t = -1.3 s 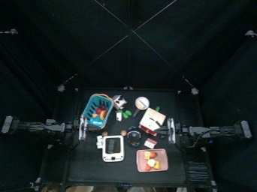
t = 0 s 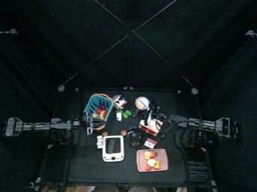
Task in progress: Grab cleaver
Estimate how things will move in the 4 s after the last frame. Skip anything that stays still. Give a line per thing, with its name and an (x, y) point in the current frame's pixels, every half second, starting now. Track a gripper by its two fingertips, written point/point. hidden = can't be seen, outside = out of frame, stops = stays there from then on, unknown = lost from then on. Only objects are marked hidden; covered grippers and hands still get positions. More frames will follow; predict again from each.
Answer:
robot's right gripper: (137, 113)/(137, 113) (124, 108)/(124, 108) (115, 107)/(118, 103) (116, 104)/(119, 100) (116, 104)/(120, 100) (116, 102)/(119, 99) (118, 104)/(120, 101) stops

